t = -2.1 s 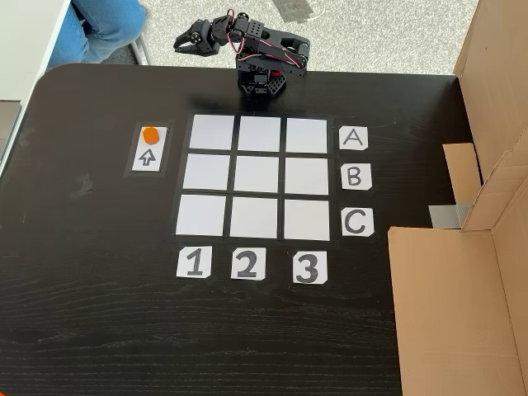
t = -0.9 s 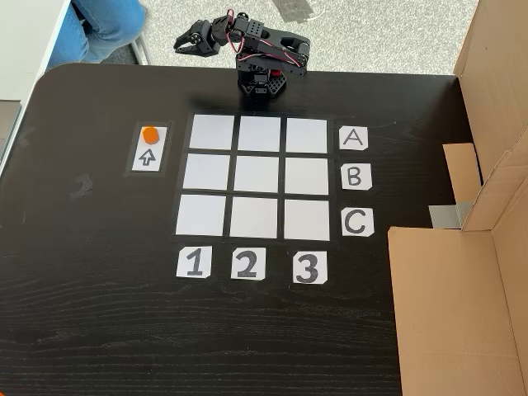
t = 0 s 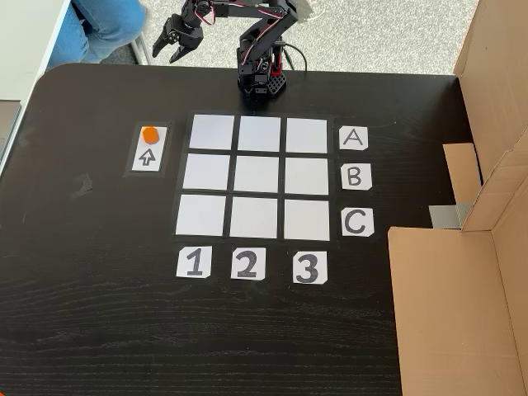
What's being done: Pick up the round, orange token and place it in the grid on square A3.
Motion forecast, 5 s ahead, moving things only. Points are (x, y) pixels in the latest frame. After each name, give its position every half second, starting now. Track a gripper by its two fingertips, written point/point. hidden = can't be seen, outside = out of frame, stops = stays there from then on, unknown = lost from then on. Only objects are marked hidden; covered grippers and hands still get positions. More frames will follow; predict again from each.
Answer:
round orange token: (150, 134) (150, 134) (150, 134) (150, 134) (150, 134) (150, 134) (151, 133) (157, 126) (173, 116) (214, 109) (263, 108)
gripper: (168, 63)/(154, 59) (157, 75)/(133, 74) (152, 93)/(123, 98) (157, 112)/(128, 126) (158, 119)/(136, 139) (158, 127)/(137, 148) (156, 131)/(149, 138) (151, 125)/(145, 132) (171, 114)/(170, 121) (218, 107)/(226, 112) (259, 110)/(270, 112)

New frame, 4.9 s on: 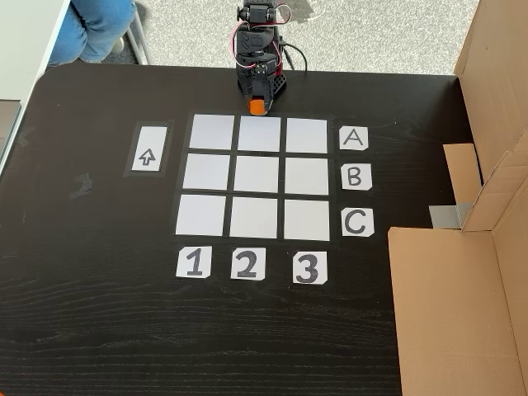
round orange token: (257, 107) (275, 114) (290, 121) (298, 127) stops
gripper: (253, 109)/(264, 111) (277, 114)/(289, 114) (287, 123)/(298, 122) (292, 129)/(303, 129) (291, 129)/(303, 129) (289, 125)/(326, 126) (278, 124)/(317, 131) (199, 97)/(203, 98) (134, 18)/(134, 18) (152, 26)/(152, 25) (171, 47)/(170, 47)

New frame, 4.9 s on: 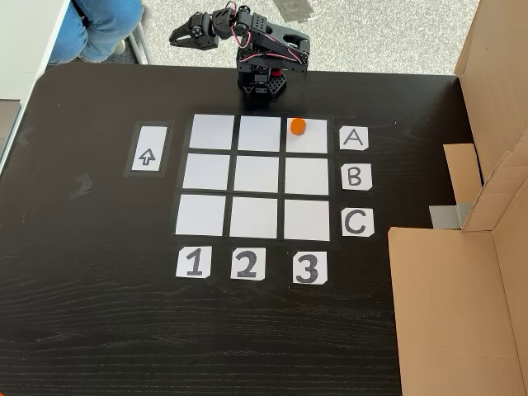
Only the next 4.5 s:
gripper: (169, 44)/(169, 44) (175, 55)/(174, 55) stops

